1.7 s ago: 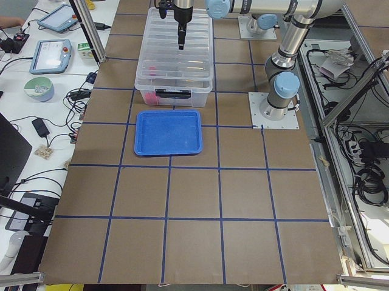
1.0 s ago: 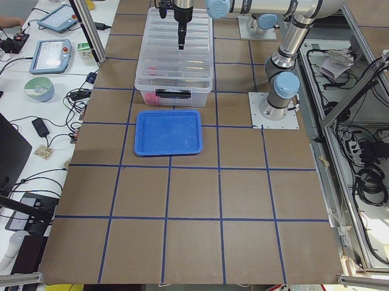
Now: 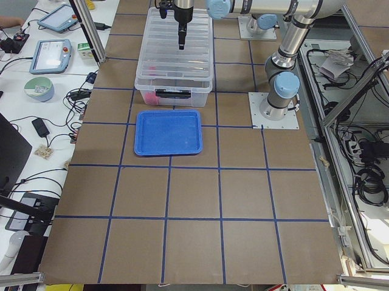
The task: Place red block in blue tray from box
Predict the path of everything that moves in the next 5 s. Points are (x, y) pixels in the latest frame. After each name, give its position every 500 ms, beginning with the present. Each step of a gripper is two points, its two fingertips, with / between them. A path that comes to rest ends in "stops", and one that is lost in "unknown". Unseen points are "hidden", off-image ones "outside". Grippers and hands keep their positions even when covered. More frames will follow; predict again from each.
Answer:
clear plastic box lid: (177, 43) (177, 37) (178, 32) (178, 26) stops
robot's left gripper: (181, 50)/(182, 38) (181, 50)/(182, 38) (181, 50)/(182, 38) (181, 50)/(182, 38) (182, 50)/(182, 38) (180, 54)/(180, 41) (179, 65)/(178, 53) (182, 78)/(178, 67) (187, 86)/(182, 75) (188, 92)/(183, 82) (187, 95)/(182, 84)
robot's right gripper: (182, 11)/(183, 2) (183, 11)/(183, 2) (182, 6)/outside outside outside outside outside outside stops

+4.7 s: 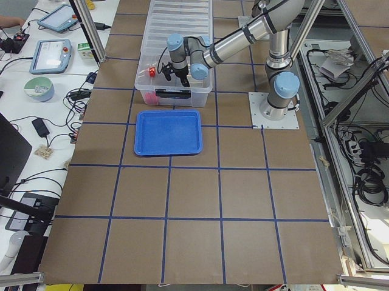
red block: hidden hidden hidden hidden hidden hidden (166, 67) (167, 90) (169, 113) (170, 132) (171, 134)
robot's left gripper: (188, 93)/(183, 83) (186, 95)/(182, 85) (188, 97)/(184, 87) (186, 95)/(184, 91) (179, 90)/(178, 85) (170, 74)/(170, 69) (164, 70)/(163, 65) (162, 97)/(162, 92) (166, 124)/(166, 118) (171, 137)/(171, 131) (166, 124)/(167, 109)

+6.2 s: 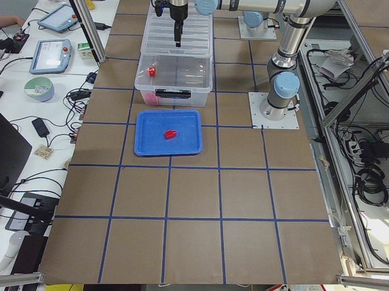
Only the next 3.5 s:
clear plastic box lid: (179, 24) (178, 30) (178, 37) (177, 42) stops
robot's right gripper: outside outside (182, 5)/outside (181, 10)/(182, 2) (179, 2)/outside outside stops

